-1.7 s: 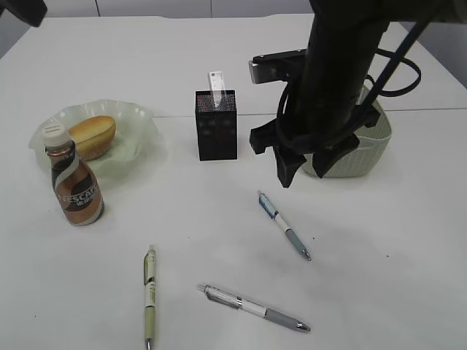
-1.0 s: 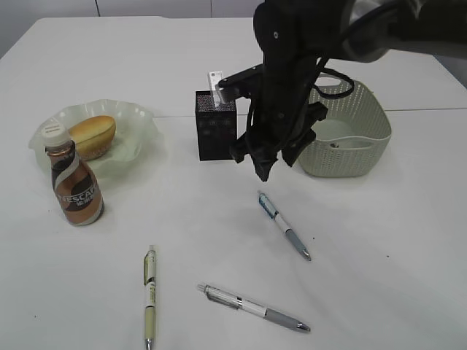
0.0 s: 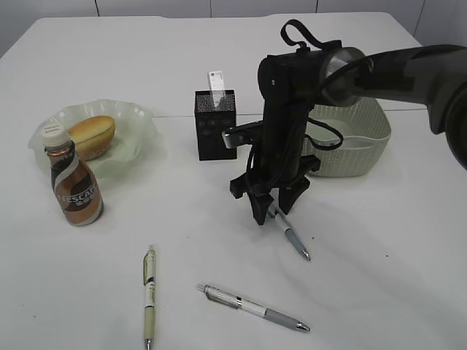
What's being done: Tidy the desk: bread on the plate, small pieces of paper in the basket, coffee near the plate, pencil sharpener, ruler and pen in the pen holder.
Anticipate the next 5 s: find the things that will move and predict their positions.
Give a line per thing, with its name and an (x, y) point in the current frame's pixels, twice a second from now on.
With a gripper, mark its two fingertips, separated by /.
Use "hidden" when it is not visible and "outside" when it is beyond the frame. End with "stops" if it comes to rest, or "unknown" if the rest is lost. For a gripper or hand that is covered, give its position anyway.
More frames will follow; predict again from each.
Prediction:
blue and white pen: (284, 225) (284, 225) (284, 225) (284, 225) (286, 228) (288, 230) (285, 225) (259, 199) (231, 143) (222, 105) (215, 69)
robot's right gripper: (259, 221)/(280, 212) (259, 219)/(281, 211) (262, 226)/(285, 218) (268, 224)/(289, 216) (276, 221)/(282, 219) (279, 226)/(284, 224) (278, 218)/(283, 216) (251, 199)/(256, 197) (224, 136)/(229, 135) (199, 73)/(205, 72) (187, 29)/(192, 27)

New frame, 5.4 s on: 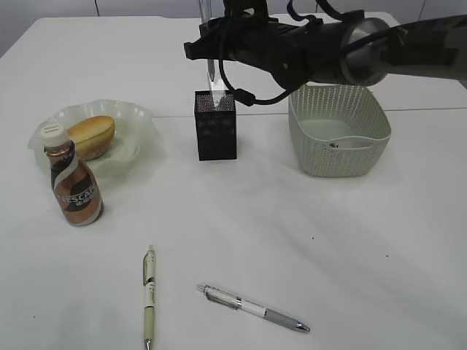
blue and white pen: (208, 37) (210, 56) (211, 87) (211, 109) stops
robot's right gripper: (205, 34)/(210, 32) (206, 53)/(211, 51) (209, 66)/(216, 64) (205, 71)/(224, 65) (231, 61)/(253, 58) (250, 138)/(271, 128) (236, 195)/(255, 183) (250, 275)/(264, 256) (220, 300)/(229, 275) (232, 313)/(240, 288) (234, 308)/(243, 285)

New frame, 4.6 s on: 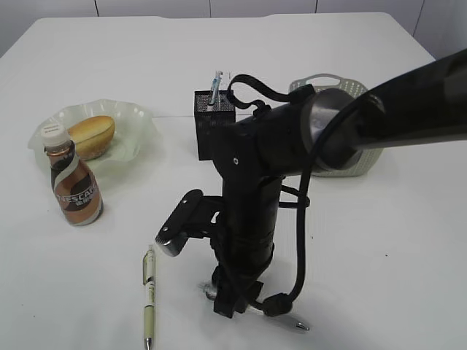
grey and clear pen: (253, 308) (253, 308) (253, 306) (253, 304) (252, 301) (242, 279) (232, 243) (229, 147) (226, 51) (211, 35) (213, 58)
robot's right gripper: (234, 311)/(242, 287) (233, 307)/(242, 284) (233, 313)/(243, 289) (239, 303)/(244, 291) (241, 295)/(245, 288) (239, 281)/(244, 276) (221, 235)/(227, 230) (203, 137)/(209, 133) (229, 23)/(235, 20) (215, 13)/(221, 11) (218, 39)/(223, 37)

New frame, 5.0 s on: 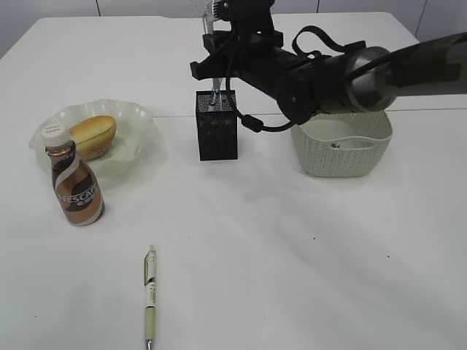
grey and clear pen: (213, 61) (214, 103) (217, 117) stops
robot's left gripper: outside outside outside outside (15, 66)/(53, 67) (82, 149)/(117, 150) (94, 259)/(127, 257) (121, 280)/(152, 277) (135, 289)/(160, 286) (137, 292)/(162, 289) (137, 295)/(162, 293)
robot's right gripper: (218, 41)/(223, 39) (217, 55)/(225, 52) (214, 68)/(231, 62) (243, 48)/(263, 44) (294, 77)/(318, 72) (317, 112)/(342, 105) (317, 117)/(342, 111) stops

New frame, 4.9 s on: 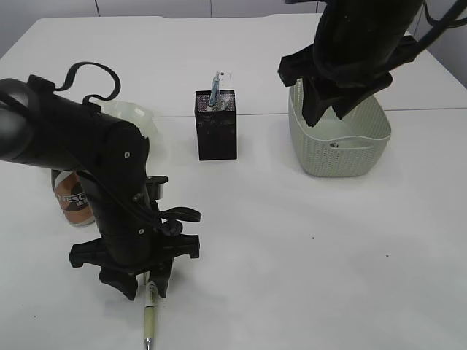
pale green pen: (150, 297) (149, 298) (149, 299) (149, 298) (144, 278) (135, 236) (153, 147) (173, 52) (194, 56) (212, 72) (214, 85)
robot's left gripper: (137, 295)/(162, 293) (138, 296)/(163, 294) (140, 306)/(162, 304) (145, 304)/(151, 304) (149, 280)/(154, 281) (131, 243)/(135, 244) (160, 166)/(164, 167) (175, 59)/(179, 60) (214, 61)/(218, 62) (215, 80)/(220, 82) (207, 81)/(225, 86)
robot's right gripper: (317, 117)/(342, 111) (317, 117)/(342, 111) (317, 116)/(342, 110) (318, 116)/(343, 110) (317, 113)/(342, 107) (312, 86)/(338, 81) (305, 87)/(331, 83) (304, 88)/(330, 83) (310, 85)/(334, 78) (313, 81)/(338, 73) (314, 81)/(338, 73)

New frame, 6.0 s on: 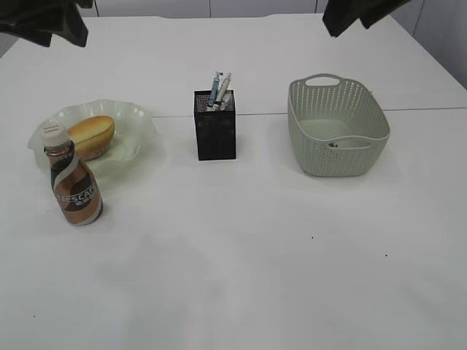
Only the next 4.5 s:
robot's left gripper: (54, 37)/(83, 37) outside outside stops
robot's right gripper: (340, 25)/(368, 18) outside outside stops

